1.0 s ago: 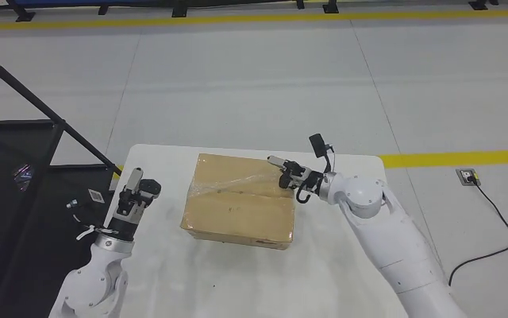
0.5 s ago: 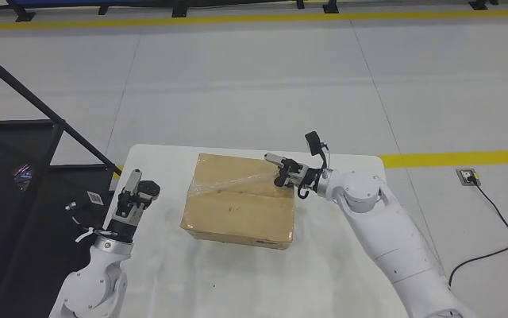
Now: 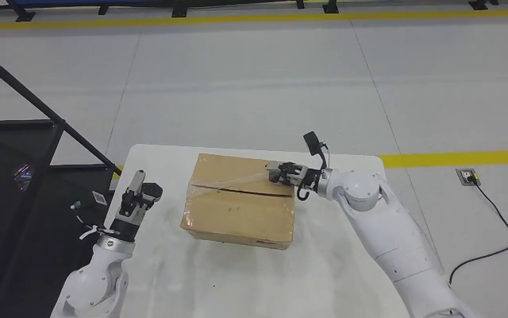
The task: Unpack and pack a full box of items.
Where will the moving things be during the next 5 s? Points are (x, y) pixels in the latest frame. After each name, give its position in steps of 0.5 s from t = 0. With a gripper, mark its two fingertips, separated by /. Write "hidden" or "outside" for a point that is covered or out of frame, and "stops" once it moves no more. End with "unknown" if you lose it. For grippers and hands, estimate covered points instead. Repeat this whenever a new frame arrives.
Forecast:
robot's left gripper: (155, 186)/(140, 172) (173, 185)/(159, 169) (192, 185)/(185, 168) (198, 182)/(193, 164) (203, 181)/(200, 162) (206, 182)/(203, 162) (208, 183)/(205, 163) (207, 183)/(204, 164) (208, 184)/(204, 165) (205, 185)/(201, 165) (187, 185)/(177, 165)
robot's right gripper: (265, 164)/(271, 173) (270, 177)/(271, 177) (277, 181)/(277, 181) (280, 182)/(280, 182) (282, 185)/(282, 185) (284, 188)/(284, 188) (281, 182)/(298, 193) (269, 178)/(286, 186) (252, 187)/(252, 187) (260, 185)/(261, 185) (280, 187)/(281, 187)

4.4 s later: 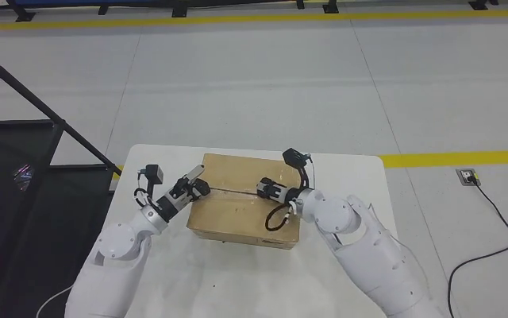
brown cardboard box: (246, 201) (248, 201) (251, 202) (253, 202) (254, 204) (253, 212) (252, 220) (252, 225) stops
robot's left gripper: (206, 184)/(201, 165) (191, 184)/(182, 164) (191, 194)/(184, 173) (198, 199)/(191, 179) (199, 200)/(191, 180) (199, 200)/(191, 180) (199, 200)/(191, 180) (196, 198)/(187, 178) (189, 195)/(177, 175) (187, 193)/(174, 173) (185, 191)/(171, 171)
robot's right gripper: (257, 185)/(257, 185) (278, 185)/(278, 186) (278, 189)/(278, 189) (266, 190)/(266, 190) (247, 192)/(247, 192) (225, 196)/(225, 196) (209, 204)/(209, 204) (212, 207)/(212, 207) (237, 212)/(237, 212) (263, 220)/(263, 220) (288, 226)/(289, 226)

